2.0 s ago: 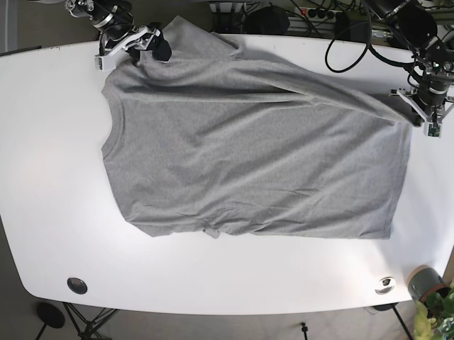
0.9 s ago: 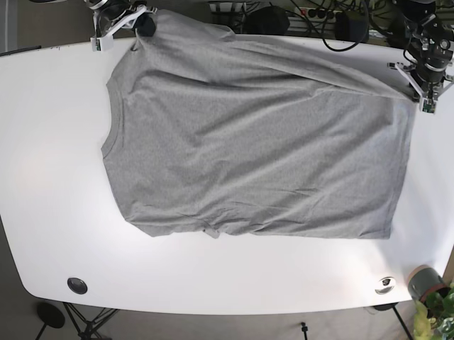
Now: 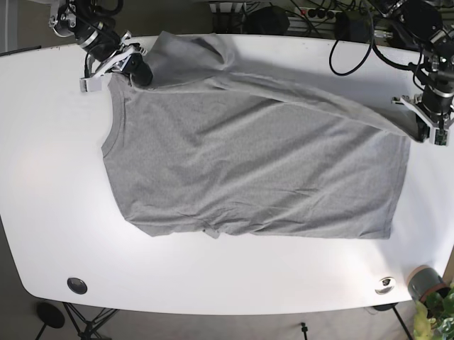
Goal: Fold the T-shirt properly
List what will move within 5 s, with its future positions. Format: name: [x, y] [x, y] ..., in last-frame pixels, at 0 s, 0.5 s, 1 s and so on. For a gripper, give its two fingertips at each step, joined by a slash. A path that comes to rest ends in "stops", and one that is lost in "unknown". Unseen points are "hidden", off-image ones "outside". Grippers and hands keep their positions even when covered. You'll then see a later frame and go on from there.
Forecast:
grey T-shirt: [248, 149] [250, 162] [250, 165] [251, 167] [251, 170] [250, 174] [250, 174] [250, 174] [250, 174] [250, 174] [254, 149]
robot's left gripper: [424, 143]/[423, 143] [416, 159]/[415, 158] [403, 170]/[402, 170] [399, 177]/[398, 177] [396, 186]/[396, 186] [392, 191]/[391, 191] [403, 193]/[382, 187] [417, 175]/[396, 170] [411, 155]/[390, 151] [405, 151]/[390, 149] [410, 123]/[409, 123]
robot's right gripper: [147, 87]/[145, 87] [141, 122]/[139, 122] [136, 142]/[134, 142] [131, 151]/[129, 151] [127, 158]/[125, 157] [122, 164]/[120, 163] [127, 169]/[108, 164] [102, 153]/[82, 148] [112, 141]/[91, 137] [111, 137]/[101, 135] [109, 117]/[107, 116]

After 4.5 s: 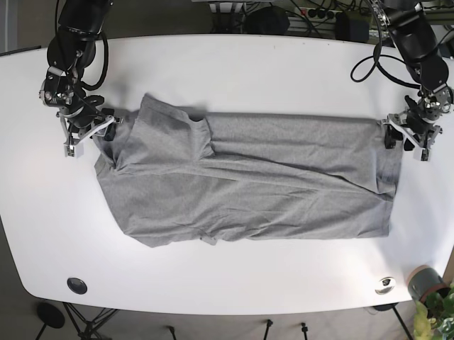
grey T-shirt: [250, 174] [254, 149] [259, 125] [262, 123] stops
robot's left gripper: [405, 151]/[390, 149] [410, 123]/[409, 123] [419, 94]/[418, 94] [427, 97]/[412, 94] [427, 105]/[412, 102] [427, 107]/[412, 105] [427, 107]/[412, 104] [427, 107]/[412, 104] [426, 101]/[411, 99] [425, 101]/[411, 98] [437, 120]/[422, 118]
robot's right gripper: [111, 137]/[101, 135] [109, 117]/[107, 116] [104, 90]/[102, 90] [119, 92]/[95, 91] [141, 93]/[118, 96] [155, 103]/[134, 105] [156, 106]/[155, 106] [149, 125]/[148, 125] [141, 136]/[139, 136] [134, 142]/[130, 142] [128, 157]/[107, 161]

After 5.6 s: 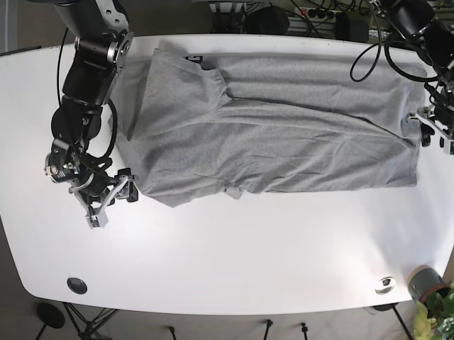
grey T-shirt: [262, 123] [262, 123] [262, 123] [262, 123] [262, 123] [263, 124] [263, 125] [263, 125] [264, 122] [266, 117] [269, 109]
robot's left gripper: [442, 148]/[426, 147] [441, 144]/[426, 144] [434, 167]/[419, 165] [434, 180]/[409, 183] [420, 183]/[397, 188] [418, 180]/[395, 185] [407, 184]/[407, 184] [409, 197]/[409, 197] [414, 190]/[413, 190] [430, 176]/[429, 176] [434, 149]/[433, 149]
robot's right gripper: [135, 199]/[115, 201] [153, 193]/[135, 195] [168, 189]/[152, 191] [160, 187]/[159, 188] [160, 187]/[158, 188] [160, 187]/[158, 188] [159, 187]/[158, 188] [153, 195]/[151, 195] [144, 196]/[142, 197] [131, 177]/[129, 177] [134, 141]/[132, 142]

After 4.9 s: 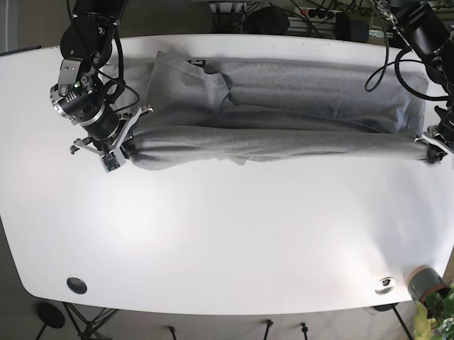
grey T-shirt: [270, 110] [265, 102] [264, 100] [264, 100] [264, 99] [264, 100] [265, 98] [263, 96] [258, 96] stops
robot's left gripper: [435, 158]/[434, 158] [429, 129]/[429, 129] [432, 127]/[411, 127] [430, 135]/[409, 135] [419, 124]/[399, 123] [418, 121]/[399, 120] [418, 121]/[398, 121] [418, 121]/[398, 121] [418, 121]/[399, 121] [424, 137]/[403, 135] [412, 139]/[391, 135]
robot's right gripper: [132, 151]/[131, 151] [134, 123]/[132, 124] [147, 118]/[114, 127] [174, 149]/[144, 159] [195, 150]/[169, 159] [187, 149]/[185, 150] [179, 140]/[177, 141] [159, 111]/[156, 112] [154, 97]/[130, 102] [153, 109]/[135, 113] [179, 121]/[171, 124]

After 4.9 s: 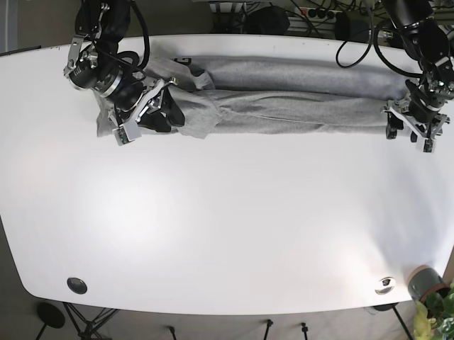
grey T-shirt: [255, 95] [255, 95] [253, 98] [249, 125] [246, 145] [245, 152] stops
robot's left gripper: [412, 141]/[391, 138] [410, 122]/[390, 120] [406, 120]/[386, 117] [401, 144]/[383, 145] [400, 162]/[382, 163] [412, 174]/[393, 175] [426, 166]/[402, 173] [416, 149]/[395, 158] [405, 150]/[385, 158] [390, 150]/[389, 151] [390, 152]/[389, 152]
robot's right gripper: [179, 125]/[168, 129] [164, 102]/[157, 104] [156, 114]/[149, 116] [148, 143]/[141, 145] [144, 177]/[138, 178] [132, 194]/[125, 196] [140, 163]/[132, 165] [147, 155]/[140, 157] [147, 158]/[139, 160] [146, 160]/[139, 162] [141, 163]/[134, 164]

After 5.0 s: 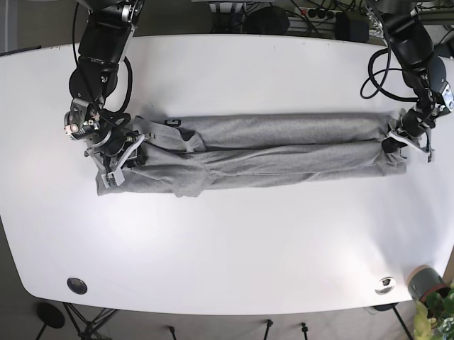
grey T-shirt: [245, 152] [236, 154] [216, 154] [210, 154] [207, 154] [207, 154] [207, 154] [207, 154] [207, 155] [206, 156] [197, 153]
robot's left gripper: [390, 152]/[389, 152] [364, 173]/[363, 172] [306, 170]/[304, 169] [271, 166]/[270, 165] [259, 166]/[251, 161] [228, 168]/[212, 153] [295, 186]/[277, 176] [324, 178]/[307, 172] [324, 181]/[306, 175] [320, 189]/[304, 184] [313, 198]/[296, 191]
robot's right gripper: [141, 163]/[134, 164] [143, 162]/[136, 163] [143, 162]/[136, 163] [146, 162]/[139, 164] [147, 163]/[140, 164] [147, 163]/[140, 164] [144, 165]/[137, 167] [192, 180]/[185, 184] [251, 174]/[244, 180] [232, 176]/[225, 181] [207, 189]/[199, 193]

